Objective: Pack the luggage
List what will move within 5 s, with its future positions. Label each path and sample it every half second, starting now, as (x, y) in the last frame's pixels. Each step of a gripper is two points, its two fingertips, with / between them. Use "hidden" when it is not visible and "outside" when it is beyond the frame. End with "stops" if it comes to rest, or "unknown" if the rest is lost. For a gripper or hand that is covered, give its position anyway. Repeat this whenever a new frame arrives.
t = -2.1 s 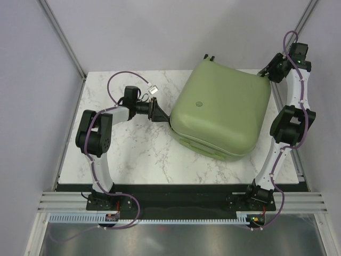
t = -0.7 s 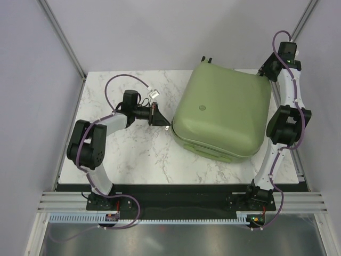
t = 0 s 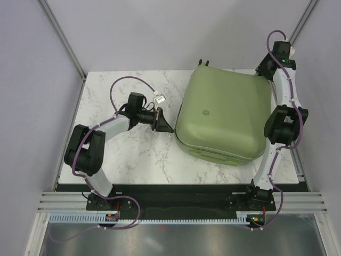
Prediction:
green hard-shell suitcase: (223, 114) (221, 110) (219, 107) (218, 107) (214, 106) (211, 106) (210, 105) (213, 101) (216, 96) (217, 93) (217, 91)
robot's left gripper: (174, 131)/(174, 131) (179, 140)/(179, 140) (166, 132)/(168, 133) (162, 120)/(165, 123) (172, 139)/(177, 141) (169, 134)/(177, 132) (169, 135)/(176, 132) (175, 131)/(180, 128) (173, 117)/(173, 117) (168, 105)/(168, 105) (168, 104)/(168, 104)
robot's right gripper: (261, 72)/(269, 78) (263, 73)/(271, 79) (267, 74)/(275, 81) (266, 73)/(274, 80) (264, 78)/(271, 86) (263, 81)/(269, 89) (257, 80)/(267, 91) (255, 78)/(271, 88) (227, 119)/(241, 122) (218, 138)/(232, 138) (206, 135)/(220, 133)

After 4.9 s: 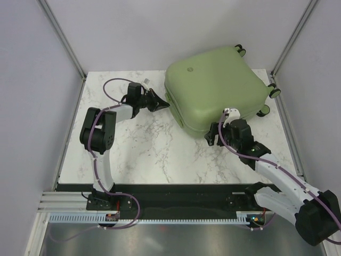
green hard-shell suitcase: (217, 91) (217, 91) (217, 91) (217, 91) (218, 91) (218, 91) (218, 90) (218, 91) (220, 92) (225, 94) (231, 97)
robot's left gripper: (168, 105)/(168, 105) (167, 100)/(167, 100) (165, 101)/(167, 99) (166, 105)/(169, 102) (173, 108)/(173, 107) (173, 107)/(174, 107) (173, 106)/(173, 105) (173, 106)/(174, 105) (174, 107)/(174, 107) (182, 115)/(182, 114) (189, 121)/(190, 121)
robot's right gripper: (205, 136)/(219, 133) (207, 133)/(217, 131) (210, 132)/(211, 132) (210, 132)/(210, 132) (209, 134)/(209, 134) (200, 136)/(200, 136) (189, 135)/(189, 135) (189, 135)/(189, 135) (184, 134)/(184, 134) (188, 132)/(188, 132) (194, 131)/(194, 131)

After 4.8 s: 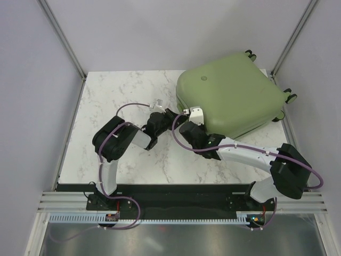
robot's left gripper: (187, 119)/(188, 118) (189, 126)/(191, 125) (184, 130)/(186, 128) (180, 125)/(182, 122) (178, 120)/(180, 117) (178, 118)/(179, 114) (178, 119)/(179, 115) (179, 114)/(180, 111) (180, 111)/(181, 108) (181, 110)/(182, 107) (181, 107)/(181, 107)
robot's right gripper: (193, 131)/(193, 131) (195, 132)/(195, 132) (192, 131)/(192, 131) (192, 131)/(192, 131) (192, 130)/(192, 130) (192, 129)/(192, 129) (192, 127)/(192, 127) (192, 127)/(192, 127) (191, 125)/(191, 125) (191, 124)/(191, 124) (191, 122)/(191, 122)

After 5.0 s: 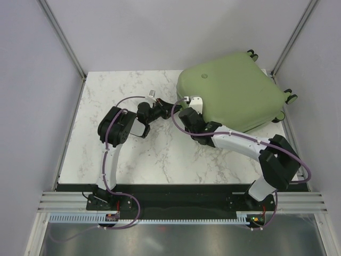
green hard-shell suitcase: (232, 95) (231, 98) (233, 100) (233, 102) (233, 104) (233, 105) (233, 106) (232, 107) stops
robot's left gripper: (181, 107)/(181, 107) (181, 107)/(181, 107) (183, 112)/(183, 112) (184, 118)/(185, 118) (185, 122)/(185, 121) (186, 124)/(186, 123) (186, 128)/(186, 127) (186, 130)/(187, 130) (185, 133)/(186, 133) (192, 145)/(192, 145) (180, 141)/(180, 141)
robot's right gripper: (191, 122)/(191, 122) (189, 118)/(189, 118) (185, 112)/(185, 112) (181, 109)/(181, 109) (179, 109)/(179, 109) (178, 109)/(178, 109) (176, 109)/(176, 109) (176, 110)/(176, 110) (175, 111)/(175, 111) (170, 109)/(174, 108) (174, 100)/(185, 100)

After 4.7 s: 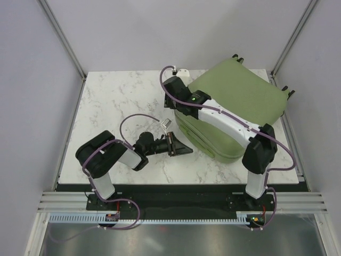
green hard-shell suitcase: (231, 109) (231, 109) (231, 109) (231, 109) (228, 109) (217, 111) (215, 115) (218, 113) (221, 111) stops
robot's left gripper: (192, 150)/(192, 149) (166, 125)/(168, 126) (155, 123)/(157, 122) (154, 124)/(157, 123) (152, 124)/(155, 123) (149, 125)/(152, 124) (149, 130)/(152, 130) (157, 126)/(159, 127) (158, 113)/(160, 113) (164, 108)/(167, 108) (171, 104)/(174, 103)
robot's right gripper: (168, 100)/(177, 101) (175, 120)/(186, 118) (181, 134)/(191, 130) (178, 136)/(188, 132) (178, 129)/(178, 129) (174, 144)/(174, 144) (186, 159)/(188, 157) (204, 177)/(214, 173) (186, 137)/(200, 134) (280, 94)/(294, 106) (271, 117)/(278, 128)

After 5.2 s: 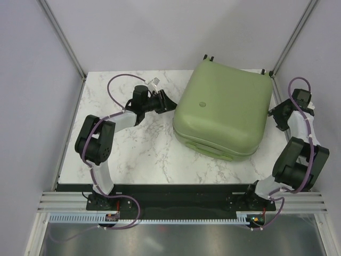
green hard-shell suitcase: (223, 110) (224, 109) (226, 112) (222, 113) (222, 113) (221, 113) (220, 113) (217, 117) (216, 117) stops
robot's left gripper: (176, 108)/(179, 107) (179, 115)/(182, 115) (178, 129)/(181, 130) (177, 136)/(179, 140) (177, 137)/(179, 141) (179, 140)/(179, 140) (181, 144)/(181, 144) (187, 159)/(187, 159) (188, 163)/(188, 163) (182, 147)/(182, 148) (178, 141)/(179, 141)
robot's right gripper: (269, 115)/(276, 125) (265, 108)/(273, 116) (262, 103)/(270, 111) (257, 104)/(266, 112) (258, 102)/(267, 110) (258, 102)/(267, 109) (257, 102)/(266, 109) (253, 106)/(262, 113) (254, 107)/(262, 115) (251, 101)/(260, 109) (260, 107)/(270, 116)

